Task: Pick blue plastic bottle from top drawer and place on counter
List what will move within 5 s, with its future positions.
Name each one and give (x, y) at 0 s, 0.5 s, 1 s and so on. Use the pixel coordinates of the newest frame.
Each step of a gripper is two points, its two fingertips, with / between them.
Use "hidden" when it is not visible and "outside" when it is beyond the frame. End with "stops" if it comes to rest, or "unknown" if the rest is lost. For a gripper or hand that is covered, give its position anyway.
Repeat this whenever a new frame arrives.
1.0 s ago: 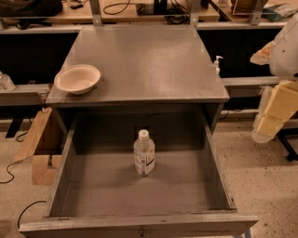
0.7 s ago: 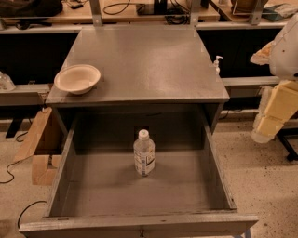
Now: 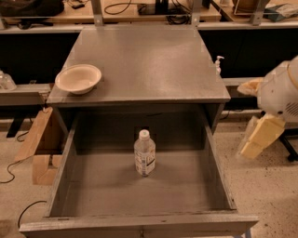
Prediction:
clear plastic water bottle: (144, 154) (144, 154) (144, 154) (144, 154) (144, 154) (144, 154) (144, 154) (144, 150) (149, 137) (147, 94) (145, 52)
robot gripper with yellow fingers: (239, 89)/(242, 158) (210, 115)/(203, 175) (202, 115)/(192, 172) (192, 117)/(183, 173) (172, 125)/(164, 178) (157, 127)/(150, 176) (142, 132)/(137, 173) (134, 133)/(132, 160) (139, 122)/(135, 145) (137, 79)/(131, 101) (135, 36)/(126, 56)

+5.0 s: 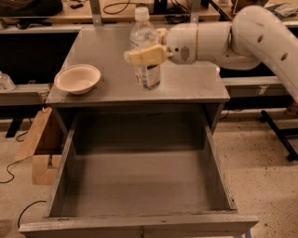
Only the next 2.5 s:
clear plastic water bottle: (145, 52) (133, 28) (130, 33) (132, 42) stops
robot gripper with yellow fingers: (135, 36)/(126, 56) (122, 17)/(114, 29) (120, 22)/(112, 31) (123, 33)/(116, 41) stops

